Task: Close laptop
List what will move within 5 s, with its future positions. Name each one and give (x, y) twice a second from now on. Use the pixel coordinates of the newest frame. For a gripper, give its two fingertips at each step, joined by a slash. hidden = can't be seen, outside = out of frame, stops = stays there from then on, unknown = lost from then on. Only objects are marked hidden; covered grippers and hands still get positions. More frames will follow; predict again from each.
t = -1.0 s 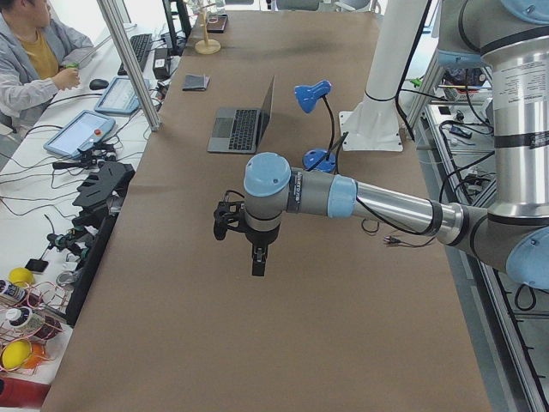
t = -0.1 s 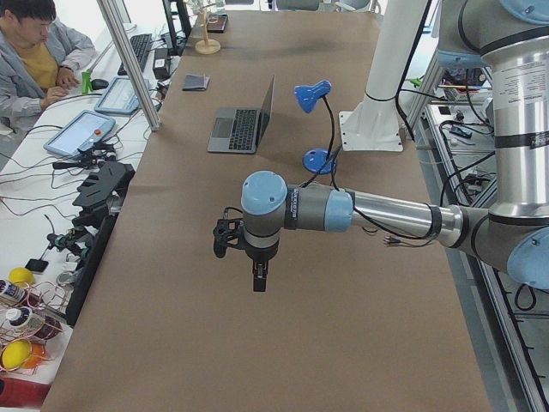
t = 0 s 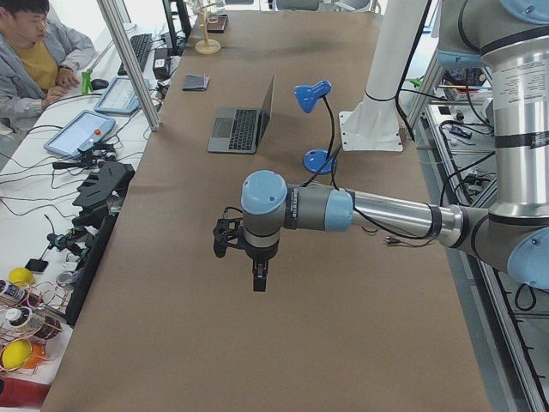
robot's left gripper: (259, 287)/(261, 256) (258, 287)/(260, 256) (255, 283)/(257, 253) (253, 237)/(255, 212) (259, 176)/(260, 165) (266, 136)/(266, 136) (274, 125)/(274, 125) stops
robot's right gripper: (270, 10)/(269, 3) (270, 11)/(269, 4) (270, 11)/(268, 4) (268, 11)/(266, 5) (270, 20)/(268, 18) (278, 34)/(278, 34) (290, 52)/(290, 52) (290, 67)/(290, 67) (286, 77)/(286, 77) (282, 80)/(282, 80) (278, 78)/(278, 78)

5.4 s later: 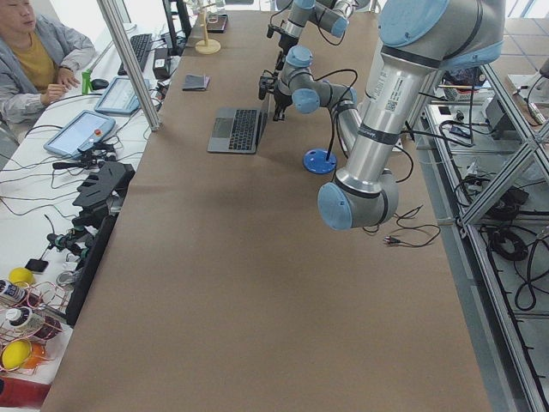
robot's left gripper: (275, 121)/(275, 121) (266, 120)/(266, 120) (253, 115)/(253, 115) (237, 116)/(237, 116) (222, 125)/(222, 125) (215, 136)/(215, 136) (216, 141)/(216, 141) (210, 135)/(210, 135) (210, 155)/(210, 155) (219, 219)/(219, 219) (242, 277)/(244, 273)
robot's right gripper: (274, 78)/(274, 78) (267, 77)/(267, 77) (250, 78)/(250, 78) (236, 86)/(236, 86) (224, 95)/(224, 95) (222, 106)/(222, 106) (223, 109)/(223, 109) (218, 83)/(218, 83) (233, 36)/(233, 36) (258, 8)/(258, 8) (272, 2)/(272, 1)

